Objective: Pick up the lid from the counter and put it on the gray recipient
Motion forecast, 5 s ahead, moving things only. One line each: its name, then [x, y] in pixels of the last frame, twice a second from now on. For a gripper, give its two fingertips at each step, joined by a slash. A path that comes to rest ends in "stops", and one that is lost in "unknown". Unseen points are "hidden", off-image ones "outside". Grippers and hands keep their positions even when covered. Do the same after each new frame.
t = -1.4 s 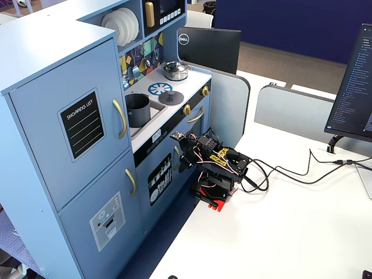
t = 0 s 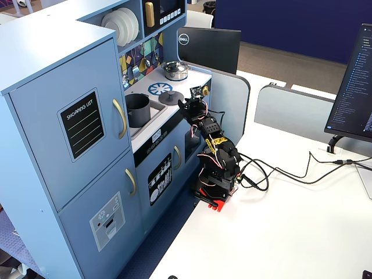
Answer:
gray lid with knob: [171, 98] [171, 98] [171, 98] [171, 98] [171, 98] [168, 95] [151, 82] [137, 93] [138, 100] stops
black robot gripper: [179, 101]/[186, 100] [172, 98]/[183, 97] [166, 96]/[178, 94] [162, 95]/[174, 92] [165, 96]/[173, 92] [165, 92]/[169, 89] [148, 80]/[152, 77] [134, 91]/[137, 88] [133, 98]/[136, 95] stops

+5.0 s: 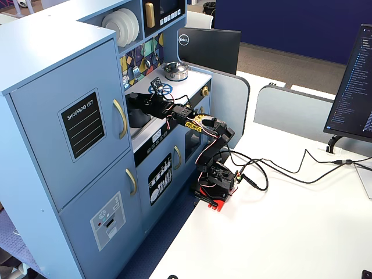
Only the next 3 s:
black robot gripper: [130, 99]/[133, 95] [133, 98]/[136, 95] [131, 101]/[136, 95] [133, 109]/[142, 101] [151, 133]/[157, 128] [169, 157]/[172, 154] [180, 171]/[181, 170]

